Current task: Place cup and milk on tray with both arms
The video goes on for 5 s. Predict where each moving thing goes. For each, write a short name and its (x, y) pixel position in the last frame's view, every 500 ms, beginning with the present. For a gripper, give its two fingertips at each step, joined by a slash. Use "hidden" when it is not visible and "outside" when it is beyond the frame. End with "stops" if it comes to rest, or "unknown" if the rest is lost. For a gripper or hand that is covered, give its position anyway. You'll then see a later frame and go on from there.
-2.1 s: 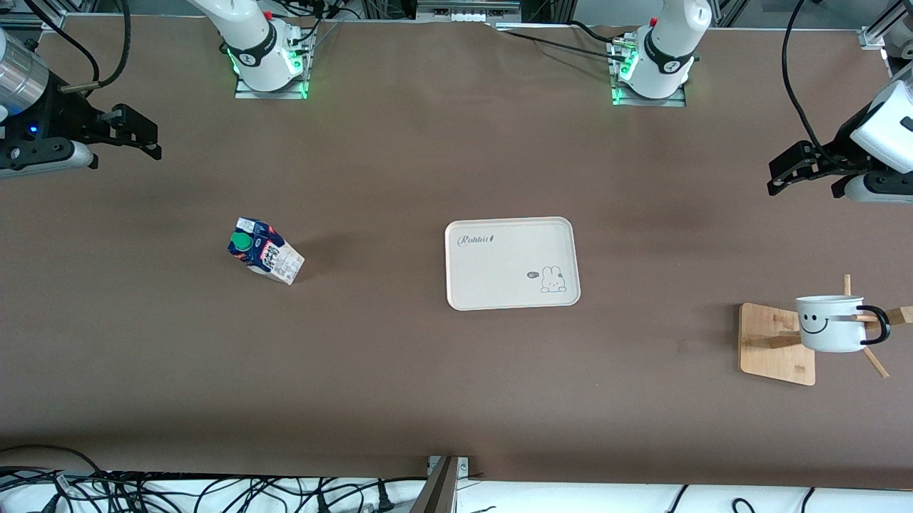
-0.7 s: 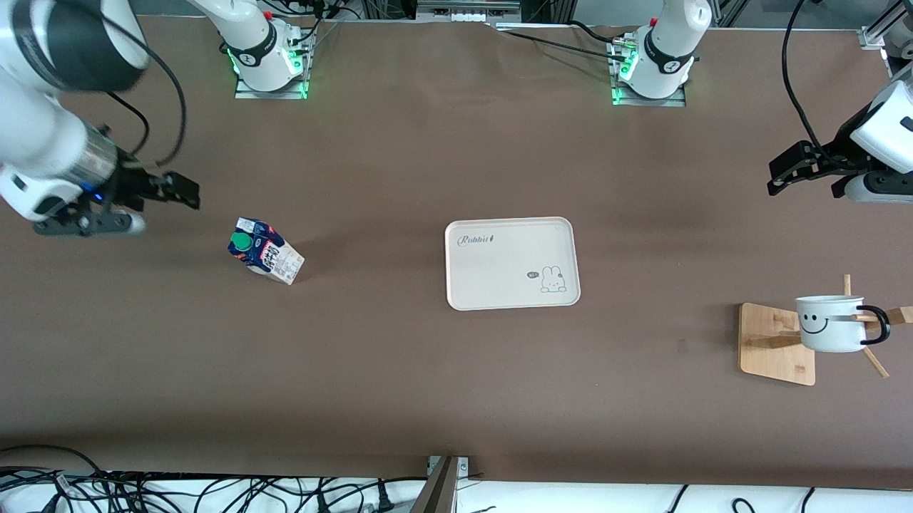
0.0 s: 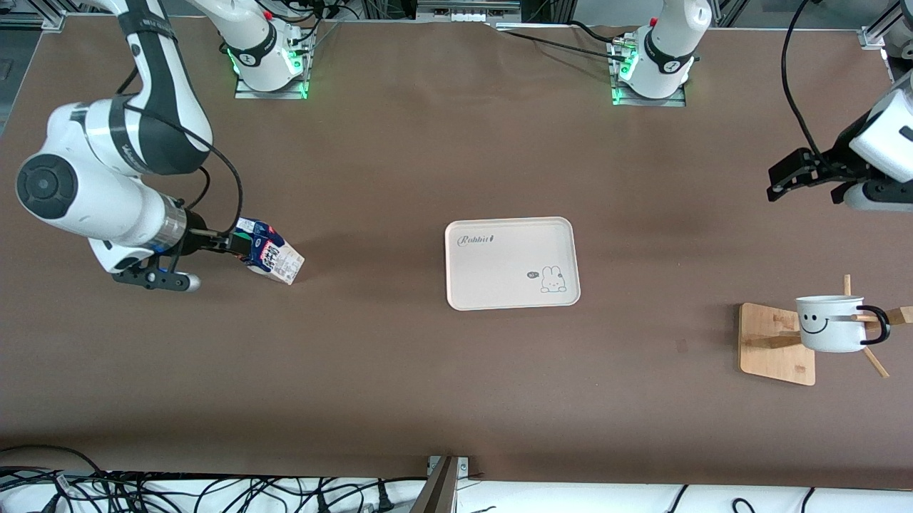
blue and white milk carton: (267, 252) (267, 252) (268, 252) (266, 251) (313, 241) (396, 226) (457, 233) (472, 240) stops
white smiley mug: (835, 323) (835, 323) (835, 323) (835, 323) (835, 323) (835, 323) (835, 325) (834, 324) (826, 324) (804, 319) (775, 307)
robot's left gripper: (770, 197)/(829, 199) (778, 226)/(836, 226) (787, 238)/(841, 228) (783, 262)/(825, 244) (799, 285)/(826, 263) (814, 317)/(820, 291) (816, 330)/(818, 316) (818, 327)/(819, 325) (813, 329)/(814, 327) (796, 327)/(797, 325) (753, 309)/(755, 308)
robot's right gripper: (202, 244)/(245, 251) (221, 250)/(261, 259) (228, 240)/(266, 251) (240, 241)/(258, 246) (262, 236)/(280, 239) (357, 210)/(377, 208) (457, 211)/(477, 208) (452, 225)/(471, 221) (450, 227)/(474, 222) (443, 235)/(485, 226) (434, 241)/(479, 234)

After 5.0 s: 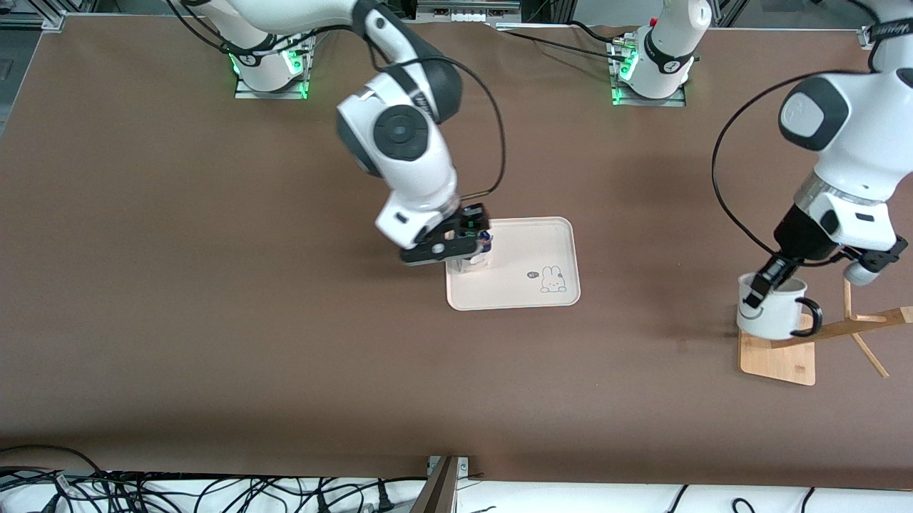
white smiley mug: (773, 306) (758, 255) (728, 199) (693, 172) hidden hidden (546, 251) stops
robot's left gripper: (751, 305)/(753, 304) (728, 245)/(731, 243) (708, 176)/(712, 175) (665, 156)/(670, 155) (598, 208)/(602, 207) (531, 232)/(535, 231) (527, 244)/(530, 243) (524, 249)/(527, 248) (518, 258)/(543, 251) (563, 255)/(606, 251) (655, 245)/(707, 260)
robot's right gripper: (428, 242)/(473, 235) (281, 254)/(330, 255) (183, 224)/(233, 224) (128, 189)/(181, 189) (123, 184)/(177, 184) (105, 178)/(162, 178) stops

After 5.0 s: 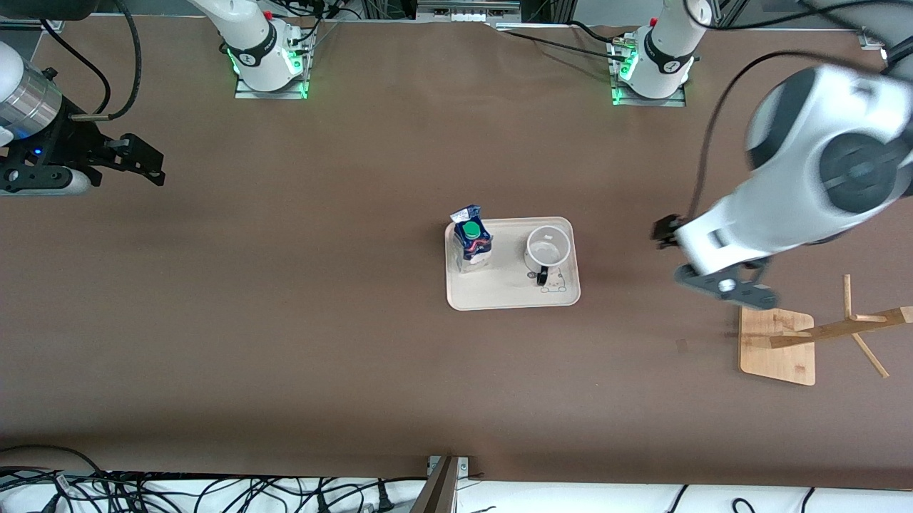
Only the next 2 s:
robot's left gripper: (663, 244)/(716, 260) (738, 224)/(799, 243) (781, 193)/(841, 203) (771, 177)/(829, 185) (763, 177)/(822, 185)

